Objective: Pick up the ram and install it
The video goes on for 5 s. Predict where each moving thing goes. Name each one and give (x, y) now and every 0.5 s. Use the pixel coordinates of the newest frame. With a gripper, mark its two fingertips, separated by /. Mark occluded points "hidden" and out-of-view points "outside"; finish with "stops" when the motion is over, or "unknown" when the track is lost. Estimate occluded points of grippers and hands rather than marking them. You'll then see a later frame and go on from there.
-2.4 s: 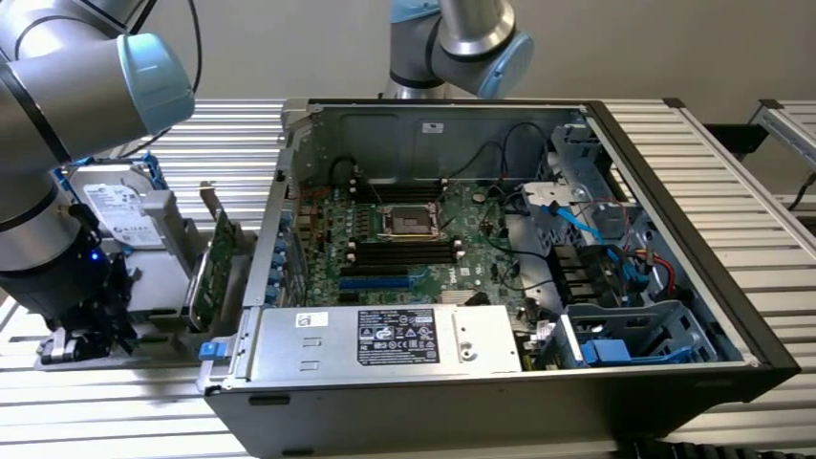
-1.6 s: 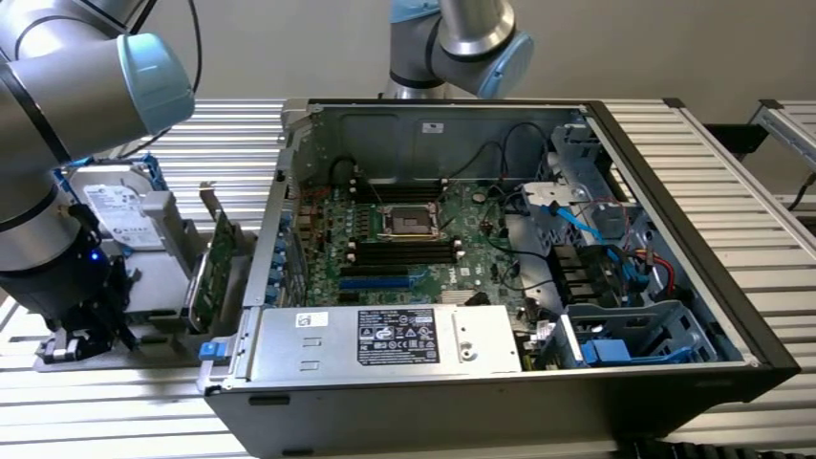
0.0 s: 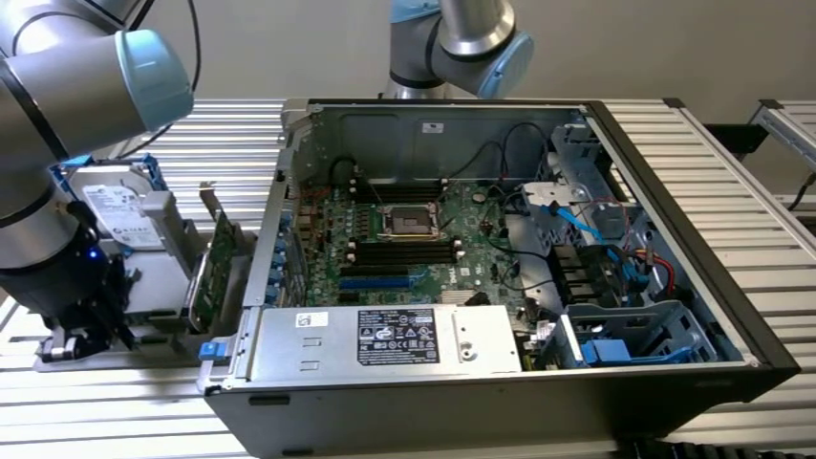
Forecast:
green RAM stick: (112, 346) (110, 341) (104, 335) (98, 328) (90, 319) (84, 308) (83, 297) (92, 285) (101, 273) (110, 259) (119, 246)
gripper: (125, 344)/(124, 347) (122, 341)/(121, 344) (118, 335)/(117, 338) (112, 327)/(111, 330) (107, 318)/(106, 321) (103, 308)/(101, 311) (104, 297)/(103, 300) (112, 286)/(111, 289) (121, 273)/(120, 277) (132, 260)/(131, 263) (145, 246)/(144, 249)

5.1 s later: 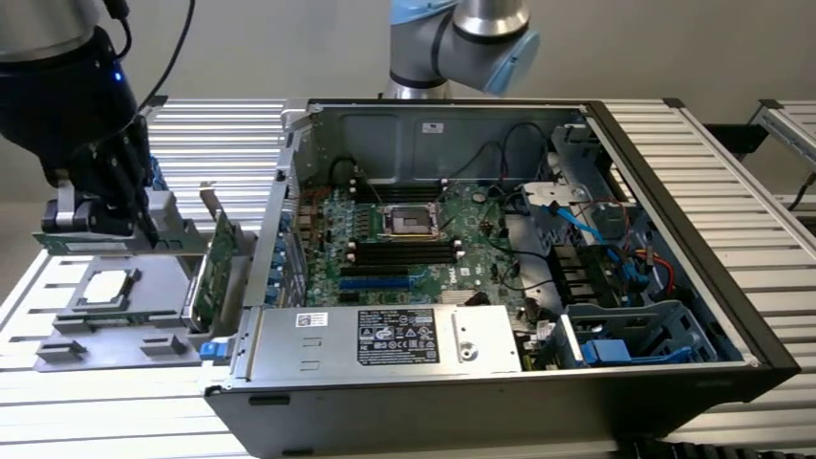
green RAM stick: (121, 244) (137, 229) (156, 215) (179, 207) (211, 206) (238, 204) (265, 203) (293, 203) (324, 205) (349, 202) (368, 197)
gripper: (148, 243)/(147, 246) (163, 228)/(162, 232) (183, 214)/(183, 217) (210, 208)/(209, 211) (238, 206)/(237, 210) (266, 205)/(266, 208) (294, 204)/(293, 207) (321, 204)/(322, 208) (349, 207)/(349, 210) (375, 208)/(375, 211) (410, 201)/(411, 204)

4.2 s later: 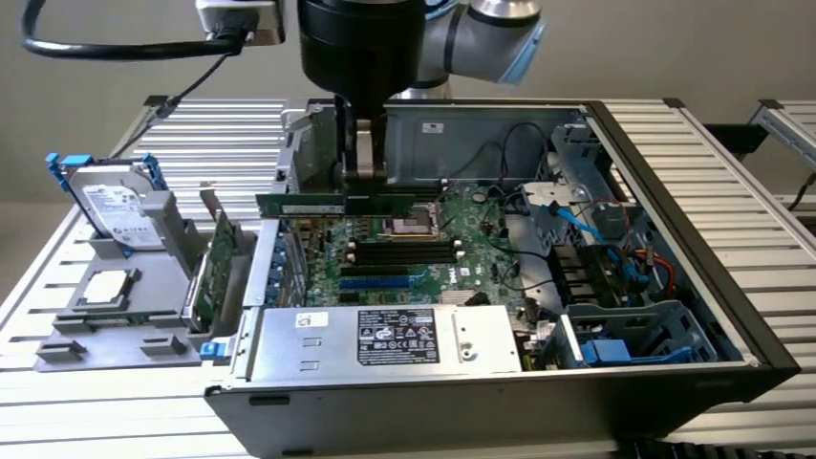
green RAM stick: (337, 205) (357, 200) (376, 195) (396, 190) (402, 189) (403, 189) (406, 192) (412, 194) stops
gripper: (360, 208)/(360, 211) (388, 208)/(388, 211) (415, 196)/(416, 199) (418, 191)/(419, 193) (419, 188)/(420, 190) (419, 190)/(419, 193) (421, 194)/(422, 196) (424, 196)/(425, 198) (437, 196)/(438, 198) (437, 197)/(438, 199) (431, 192)/(431, 194)

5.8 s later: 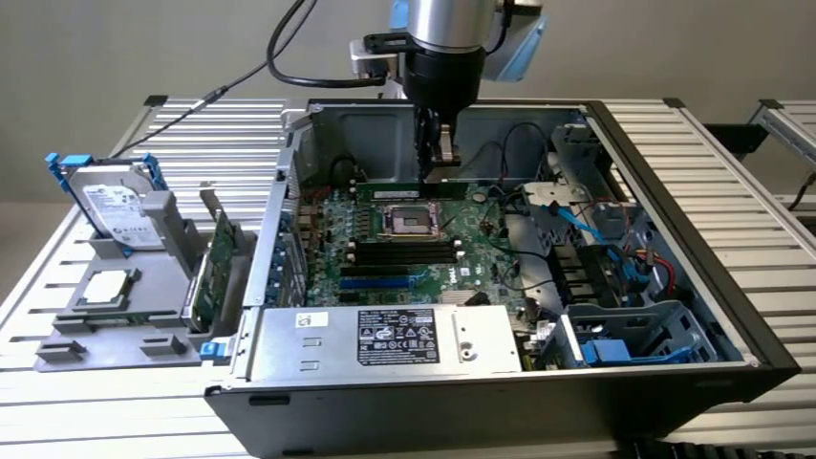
green RAM stick: (412, 191) (412, 191) (412, 192) (412, 195) (411, 199) (410, 204) (408, 210) (408, 215) (407, 219) (407, 224) (406, 228)
gripper: (426, 192)/(427, 194) (426, 192)/(427, 194) (426, 192)/(427, 194) (426, 195)/(427, 197) (425, 200)/(426, 202) (423, 205)/(424, 207) (422, 210)/(423, 212) (421, 215)/(422, 217) (420, 220)/(421, 222) (419, 225)/(420, 227) (419, 228)/(420, 230)

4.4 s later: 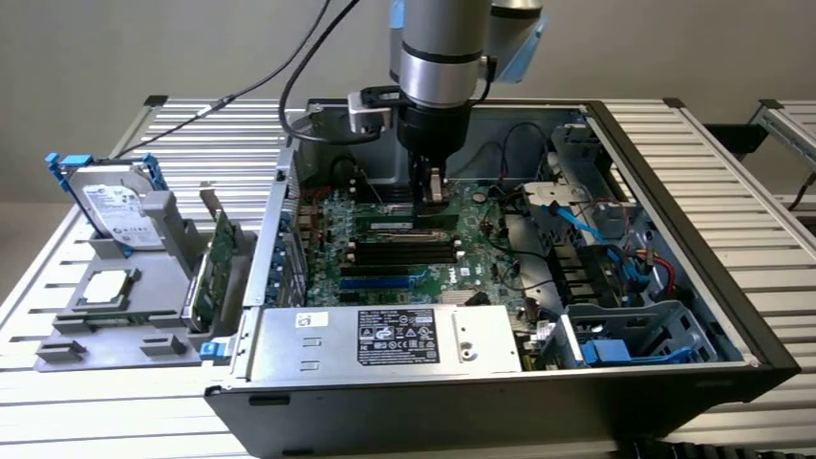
green RAM stick: (407, 223) (406, 228) (405, 232) (405, 234) (405, 237) (405, 239) stops
gripper: (420, 224)/(420, 226) (419, 228)/(420, 230) (419, 232)/(419, 234) (419, 237)/(419, 239) (418, 238)/(419, 240) (419, 239)/(419, 241) (419, 242)/(419, 244) stops

